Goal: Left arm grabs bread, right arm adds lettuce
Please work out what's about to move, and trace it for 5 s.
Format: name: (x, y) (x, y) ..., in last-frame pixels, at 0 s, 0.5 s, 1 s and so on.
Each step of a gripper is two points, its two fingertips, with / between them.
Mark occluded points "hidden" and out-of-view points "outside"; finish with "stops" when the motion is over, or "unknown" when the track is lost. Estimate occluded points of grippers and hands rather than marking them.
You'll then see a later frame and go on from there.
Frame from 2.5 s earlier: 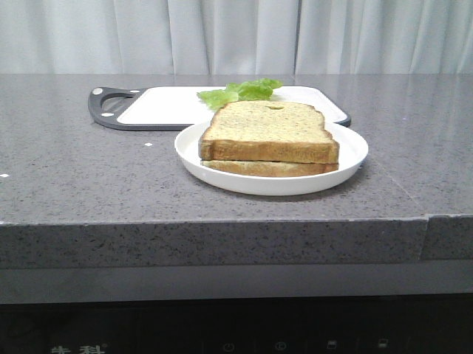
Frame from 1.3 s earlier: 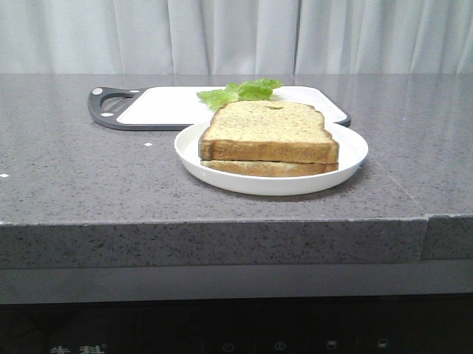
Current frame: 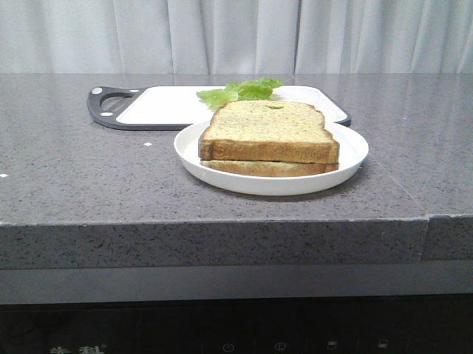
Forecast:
toasted bread slice: (269, 131) (270, 131) (270, 131) (271, 131) (272, 129) (241, 88) (210, 46) (144, 16) (65, 8) (31, 6) (32, 7)
left gripper: outside outside outside (194, 137)/(273, 131) (218, 131)/(252, 127) outside outside outside outside outside outside
right gripper: outside outside outside outside outside outside outside outside (378, 44)/(368, 33) (327, 57)/(318, 48) (276, 84)/(269, 77)

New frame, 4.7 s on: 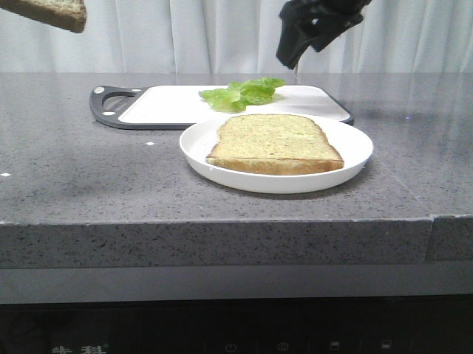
toasted bread slice: (32, 7) (32, 7) (32, 7) (32, 7) (32, 7) (33, 5) (33, 4) (33, 4) (40, 5) (65, 6) (189, 17)
green lettuce leaf: (241, 94) (241, 94) (241, 95) (242, 94) (248, 50) (252, 36) (258, 100) (262, 122) stops
right gripper: (290, 67)/(281, 58) (272, 89)/(265, 82) (267, 97)/(261, 90) (270, 99)/(264, 92) (279, 57)/(273, 49) (293, 49)/(286, 39) (304, 111)/(296, 99) (298, 125)/(289, 112) (290, 122)/(281, 109) outside outside

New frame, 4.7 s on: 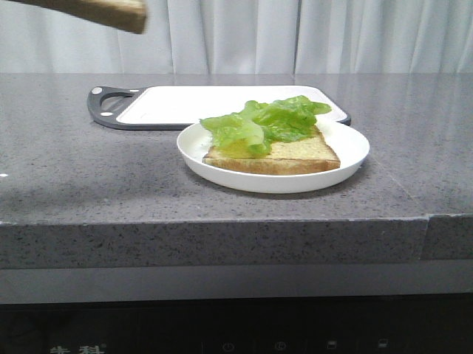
toasted bread slice: (76, 6) (272, 25) (273, 104) stops
left gripper: outside (208, 13)/(225, 0) (222, 103)/(238, 89) (175, 47)/(193, 36) outside outside outside outside outside outside outside

